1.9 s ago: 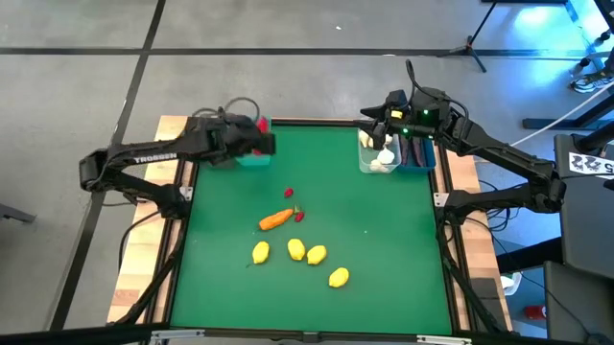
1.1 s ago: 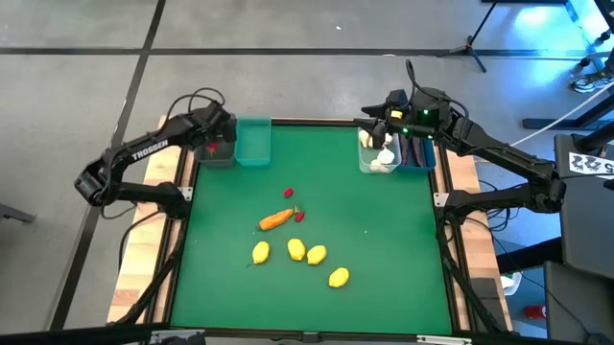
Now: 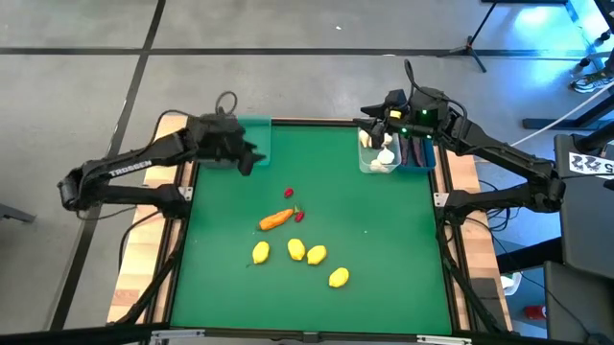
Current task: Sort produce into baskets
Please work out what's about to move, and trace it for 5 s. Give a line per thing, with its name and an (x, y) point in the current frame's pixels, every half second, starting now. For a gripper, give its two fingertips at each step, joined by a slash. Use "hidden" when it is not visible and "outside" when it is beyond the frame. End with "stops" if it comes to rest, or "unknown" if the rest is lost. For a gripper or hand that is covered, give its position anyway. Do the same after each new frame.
orange carrot: (276, 219) (276, 219) (276, 219) (276, 219) (275, 218) (267, 172) (226, 127) hidden (228, 143) hidden (228, 143)
robot's left gripper: (258, 149)/(266, 159) (270, 199)/(274, 213) (271, 213)/(275, 228) (272, 217)/(276, 230) (268, 220)/(271, 225) (261, 175)/(266, 179) (223, 138)/(230, 139) (220, 138)/(227, 139) (220, 136)/(233, 139) (247, 157)/(256, 165) (253, 212)/(256, 224)

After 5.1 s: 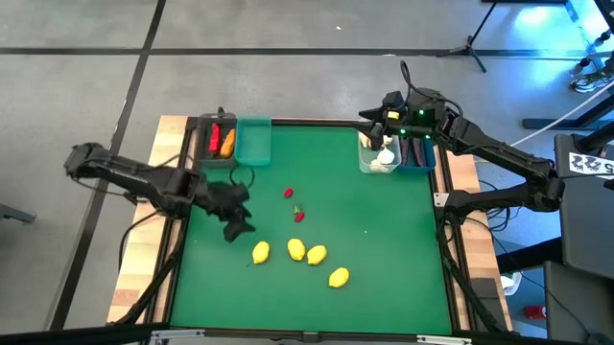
robot's left gripper: (252, 217)/(255, 230) (250, 236)/(256, 249) (263, 241)/(273, 252) (255, 242)/(269, 250) (248, 251)/(263, 257) (246, 251)/(261, 257) (250, 258)/(265, 263) (249, 260)/(263, 264) (252, 259)/(263, 262) (255, 241)/(266, 244) (261, 196)/(271, 201)
robot's right gripper: (353, 123)/(360, 114) (352, 124)/(359, 115) (352, 128)/(359, 119) (352, 132)/(358, 123) (353, 137)/(360, 128) (354, 138)/(360, 129) (354, 138)/(360, 129) (354, 138)/(360, 129) (354, 137)/(360, 129) (354, 135)/(361, 126) (355, 132)/(363, 124)

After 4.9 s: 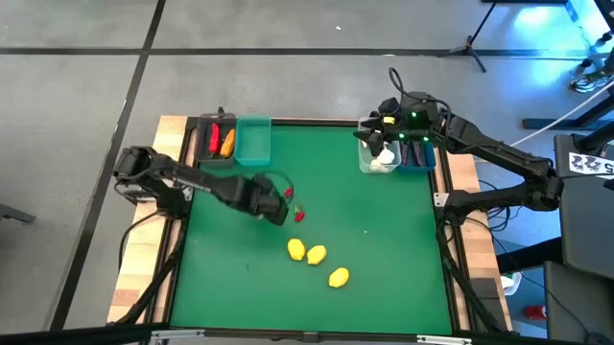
yellow lemon: hidden hidden (250, 127) hidden hidden (252, 143) stops
yellow lemon: (296, 249) (296, 249) (296, 249) (296, 249) (296, 249) (296, 249) (296, 249) (297, 247) (298, 239) (290, 202) (263, 131)
robot's left gripper: (260, 204)/(271, 208) (247, 142)/(258, 144) (241, 123)/(252, 125) (240, 118)/(256, 123) (286, 171)/(286, 187) (299, 213)/(288, 230) (305, 240)/(292, 254) (306, 241)/(295, 255) (302, 243)/(296, 254) (297, 191)/(301, 202) (257, 121)/(267, 127)

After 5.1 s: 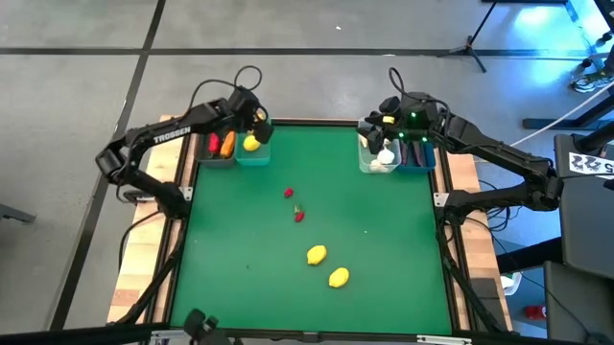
yellow lemon: (258, 117) (252, 125) hidden (250, 128) stops
robot's left gripper: (254, 120)/(264, 126) (246, 121)/(257, 129) (261, 128)/(271, 140) (281, 162)/(284, 177) (264, 164)/(263, 182) (232, 156)/(233, 174) (228, 156)/(231, 173) (228, 156)/(233, 172) (271, 207)/(272, 225) (305, 225)/(308, 244) (315, 239)/(322, 258)
robot's right gripper: (357, 129)/(366, 120) (357, 128)/(366, 119) (358, 127)/(367, 118) (351, 143)/(356, 133) (314, 184)/(316, 171) (301, 234)/(302, 218) (315, 256)/(312, 233) (314, 258)/(311, 236) (312, 242)/(311, 220) (331, 208)/(331, 182) (352, 187)/(359, 162)

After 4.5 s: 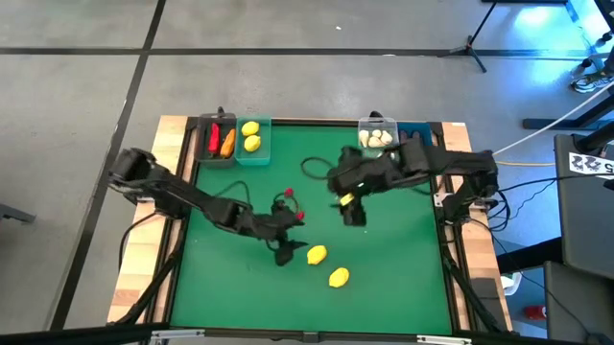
yellow lemon: (317, 255) (316, 253) (315, 252) (311, 242) (300, 215) (272, 150) (260, 127) (261, 134) (262, 141) stops
robot's left gripper: (305, 225)/(308, 244) (315, 239)/(322, 258) (315, 240)/(322, 258) (314, 244)/(320, 257) (300, 212)/(307, 223) (261, 136)/(270, 145) (255, 122)/(264, 127) (255, 127)/(267, 136) (272, 148)/(278, 162) (257, 168)/(257, 184) (249, 179)/(247, 196)
robot's right gripper: (331, 208)/(331, 182) (352, 187)/(359, 162) (353, 193)/(358, 168) (353, 193)/(358, 168) (357, 187)/(362, 161) (375, 164)/(384, 138) (378, 157)/(388, 130) (380, 157)/(389, 131) (386, 163)/(394, 138) (350, 245)/(349, 221) (339, 285)/(340, 268)

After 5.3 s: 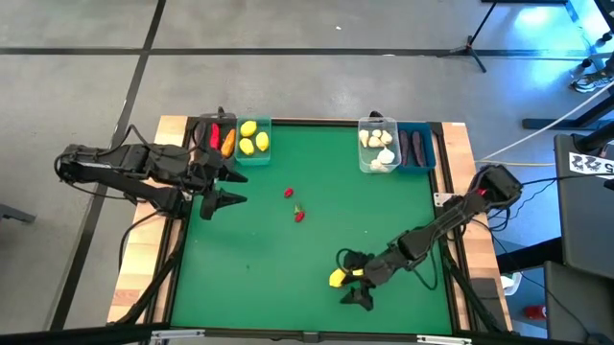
yellow lemon: (339, 278) (338, 275) (323, 258) (315, 247) (307, 236) (298, 225) (294, 227) (295, 228) (299, 235) stops
robot's left gripper: (247, 181)/(247, 198) (247, 181)/(246, 199) (247, 175)/(248, 193) (244, 176)/(247, 193) (244, 175)/(247, 193) (244, 174)/(248, 192) (266, 185)/(274, 201) (289, 204)/(294, 221) (296, 217)/(298, 236) (299, 222)/(299, 241) (301, 227)/(300, 245)
robot's right gripper: (340, 301)/(342, 284) (343, 301)/(345, 283) (316, 259)/(322, 244) (310, 274)/(307, 258) (323, 288)/(323, 269) (304, 253)/(307, 238) (312, 242)/(311, 222) (329, 212)/(333, 190) (334, 213)/(338, 191) stops

